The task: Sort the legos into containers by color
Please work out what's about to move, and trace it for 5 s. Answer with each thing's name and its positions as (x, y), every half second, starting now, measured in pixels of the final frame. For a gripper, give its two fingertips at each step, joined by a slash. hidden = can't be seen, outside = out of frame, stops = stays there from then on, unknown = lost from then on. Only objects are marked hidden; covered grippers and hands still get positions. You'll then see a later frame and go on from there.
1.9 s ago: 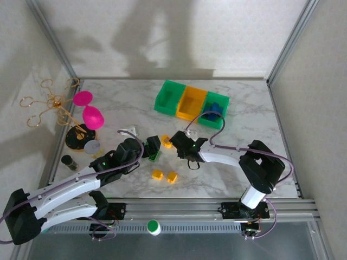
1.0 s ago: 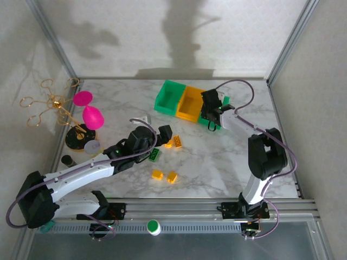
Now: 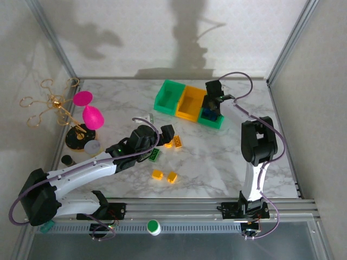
robot's left gripper: (152, 130)/(170, 127) (151, 128)/(168, 125) (141, 134)/(158, 130) (134, 141)/(152, 138) (134, 142)/(151, 139) (134, 142)/(152, 139) (134, 142)/(152, 138) (135, 139)/(153, 136) (141, 135)/(159, 131) stops
robot's right gripper: (208, 103)/(218, 106) (203, 104)/(217, 108) (176, 142)/(191, 141) (174, 151)/(187, 149) (172, 147)/(182, 146) (175, 147)/(182, 145) (175, 141)/(182, 140) (179, 132)/(186, 131) (187, 103)/(192, 104) stops

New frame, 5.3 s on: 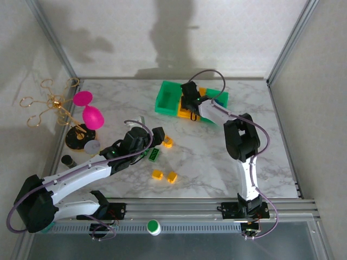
robot's left gripper: (141, 133)/(159, 129) (138, 131)/(155, 126) (130, 138)/(147, 133) (129, 139)/(147, 134) (130, 140)/(147, 135) (130, 140)/(147, 135) (130, 140)/(148, 135) (136, 135)/(154, 130) (142, 129)/(160, 125) stops
robot's right gripper: (186, 102)/(194, 102) (183, 107)/(192, 107) (166, 137)/(177, 135) (161, 141)/(173, 139) (160, 142)/(172, 139) (163, 142)/(171, 140) (165, 140)/(173, 138) (178, 113)/(187, 113) (186, 102)/(194, 103) (186, 102)/(196, 103) (184, 96)/(196, 98)

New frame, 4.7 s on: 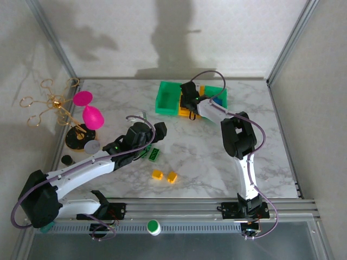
robot's left gripper: (143, 129)/(161, 124) (143, 128)/(161, 124) (139, 127)/(157, 122) (130, 137)/(148, 132) (128, 143)/(145, 138) stops
robot's right gripper: (185, 101)/(196, 102) (184, 95)/(196, 96) (179, 109)/(191, 109) (173, 139)/(186, 138) (173, 159)/(186, 156) (171, 167)/(183, 163) (166, 177)/(179, 171) (165, 182)/(178, 178) (164, 179)/(174, 175) (169, 178)/(175, 176) (173, 164)/(180, 163)

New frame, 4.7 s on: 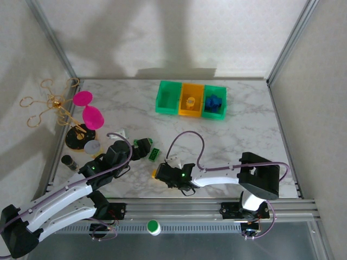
robot's left gripper: (128, 145)/(145, 140) (132, 138)/(150, 133) (137, 131)/(155, 126) (136, 130)/(154, 125) (136, 129)/(154, 124) (136, 129)/(154, 124) (135, 128)/(152, 122) (128, 136)/(145, 131) (121, 142)/(138, 136) (117, 144)/(134, 137) (114, 145)/(131, 138)
robot's right gripper: (170, 177)/(176, 176) (178, 148)/(184, 148) (183, 117)/(189, 117) (191, 103)/(196, 103) (189, 94)/(194, 94) (188, 95)/(195, 95) (184, 96)/(194, 96) (168, 137)/(180, 136) (160, 158)/(174, 156) (154, 176)/(168, 170) (153, 180)/(165, 172)

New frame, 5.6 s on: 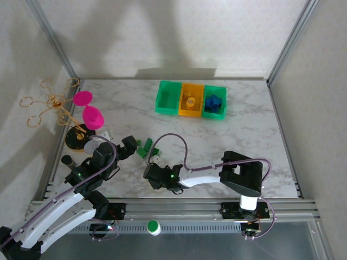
robot's left gripper: (114, 145)/(131, 137) (114, 145)/(131, 137) (115, 145)/(132, 137) (120, 135)/(138, 128) (131, 129)/(149, 122) (136, 128)/(154, 122) (138, 127)/(155, 121) (137, 128)/(154, 123) (137, 134)/(153, 132) (140, 136)/(151, 136) (144, 140)/(151, 140)
robot's right gripper: (153, 179)/(163, 173) (155, 177)/(161, 173) (157, 165)/(162, 162) (173, 131)/(179, 131) (181, 105)/(186, 105) (188, 94)/(194, 95) (188, 95)/(195, 96) (188, 97)/(199, 97) (179, 128)/(195, 127) (175, 141)/(192, 140) (174, 143)/(192, 142)

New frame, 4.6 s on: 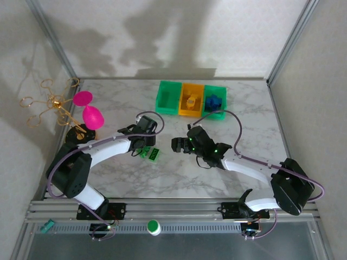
green bin: (169, 97) (169, 97) (169, 97) (169, 97) (169, 97) (169, 97) (169, 97) (169, 100) (168, 109) stops
long green lego brick: (148, 145) (148, 145) (148, 145) (148, 145) hidden hidden hidden hidden hidden hidden (170, 114)
robot's left gripper: (140, 137)/(151, 137) (145, 139)/(152, 139) (145, 141)/(153, 142) (146, 142)/(151, 143) (151, 131)/(155, 131) (162, 107)/(166, 106) (165, 97)/(169, 97) (167, 104)/(171, 103) (167, 114)/(171, 114) (166, 111)/(173, 111) (165, 105)/(171, 105)
robot's right gripper: (175, 142)/(192, 142) (174, 143)/(192, 143) (174, 143)/(192, 143) (174, 143)/(192, 143) (177, 141)/(195, 142) (184, 126)/(202, 129) (186, 123)/(204, 127) (187, 124)/(204, 127) (188, 124)/(205, 128) stops

